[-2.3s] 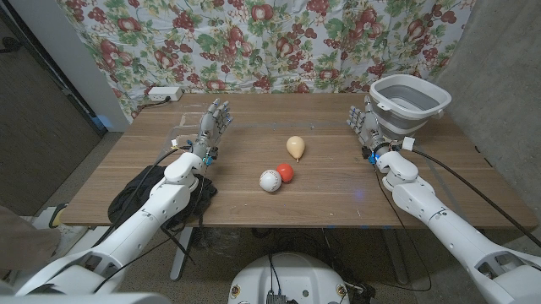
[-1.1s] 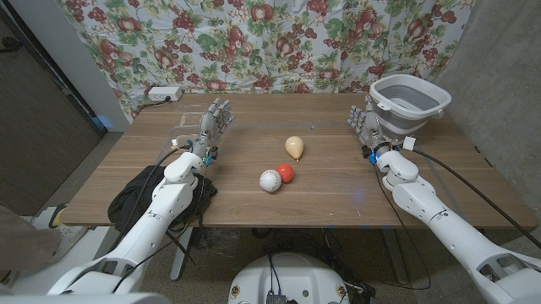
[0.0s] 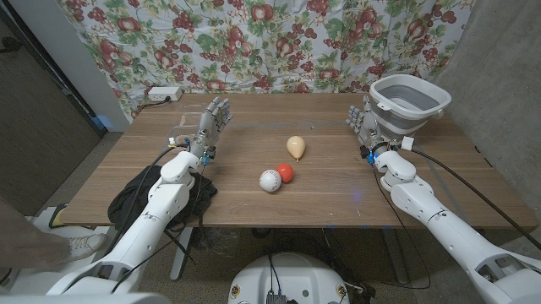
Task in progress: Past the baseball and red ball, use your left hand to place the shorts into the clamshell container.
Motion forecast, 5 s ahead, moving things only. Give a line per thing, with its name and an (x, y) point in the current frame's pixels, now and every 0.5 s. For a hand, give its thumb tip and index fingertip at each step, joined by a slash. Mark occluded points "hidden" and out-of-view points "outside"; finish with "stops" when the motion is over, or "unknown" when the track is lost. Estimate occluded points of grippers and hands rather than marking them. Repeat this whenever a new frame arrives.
left robot hand: (219, 97)/(227, 100) (221, 95)/(229, 96) (227, 94)/(232, 95) (232, 92)/(234, 95) (233, 94)/(232, 95) (235, 97)/(232, 95) (234, 99)/(232, 95) (233, 103)/(231, 97) (232, 106)/(228, 100) (229, 110)/(224, 104) (227, 114)/(221, 106)

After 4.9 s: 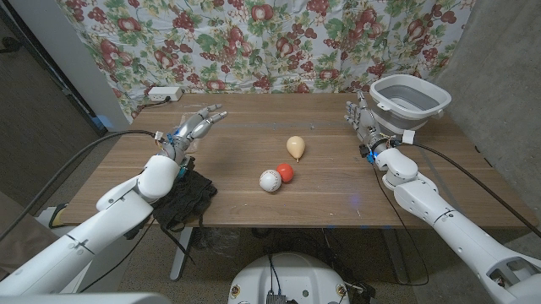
left robot hand: (227, 113)/(221, 106) (227, 116)/(221, 108) (228, 119)/(221, 110) (227, 122)/(219, 113) (227, 126)/(220, 118) (227, 130)/(219, 122) (226, 134)/(217, 124) (225, 139)/(216, 127) (222, 142)/(213, 128) (219, 147)/(210, 133) (215, 152)/(206, 136)

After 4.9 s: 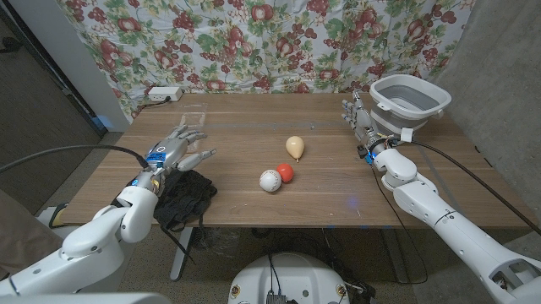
left robot hand: (216, 151)/(207, 136) (213, 155)/(204, 138) (211, 159)/(201, 142) (204, 162)/(195, 143) (200, 165)/(190, 142) (197, 170)/(188, 147) (194, 172)/(185, 150) (193, 174)/(184, 151) (191, 177)/(181, 155) (188, 178)/(177, 156) (185, 180)/(173, 157)

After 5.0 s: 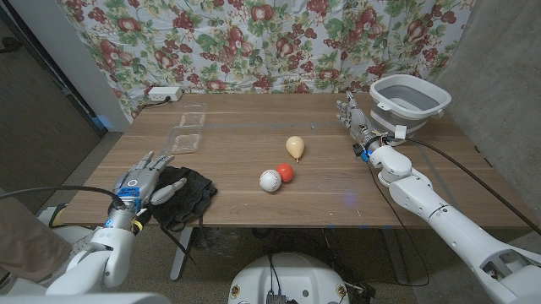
left robot hand: (185, 180)/(173, 157) (187, 181)/(174, 158) (187, 182)/(175, 159) (187, 183)/(175, 161) (186, 187)/(174, 165) (185, 189)/(174, 167) (186, 192)/(176, 169) (184, 195)/(174, 171) (183, 196)/(174, 173) (181, 195)/(174, 174) (175, 195)/(172, 177)

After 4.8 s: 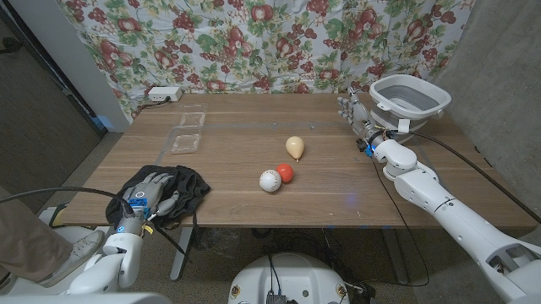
black shorts: (158, 196) (154, 197) (150, 198) (146, 198) (146, 200) (147, 198) (152, 193) (159, 184) (168, 173) (175, 162) (178, 153)
left robot hand: (178, 193)/(172, 177) (172, 196)/(171, 178) (167, 200)/(169, 179) (161, 203)/(167, 181) (162, 203)/(168, 181) (167, 201)/(173, 180) (171, 191)/(178, 171) (174, 181)/(182, 162) (176, 171)/(185, 152) (179, 161)/(187, 141) (179, 153)/(188, 133)

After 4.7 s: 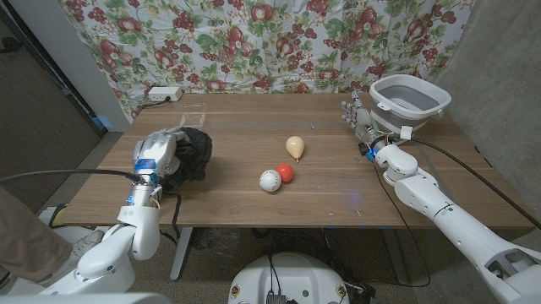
black shorts: (177, 158) (179, 149) (180, 140) (179, 131) (175, 123) (171, 121) (171, 117) (171, 112) (172, 109) (174, 106) (177, 103)
left robot hand: (179, 158)/(188, 138) (180, 150)/(189, 130) (180, 142)/(189, 121) (178, 132)/(187, 110) (174, 124)/(182, 102) (170, 121)/(178, 99) (170, 116)/(178, 95) (171, 111)/(178, 90) (172, 106)/(178, 86) (174, 103)/(181, 83) (177, 99)/(183, 80)

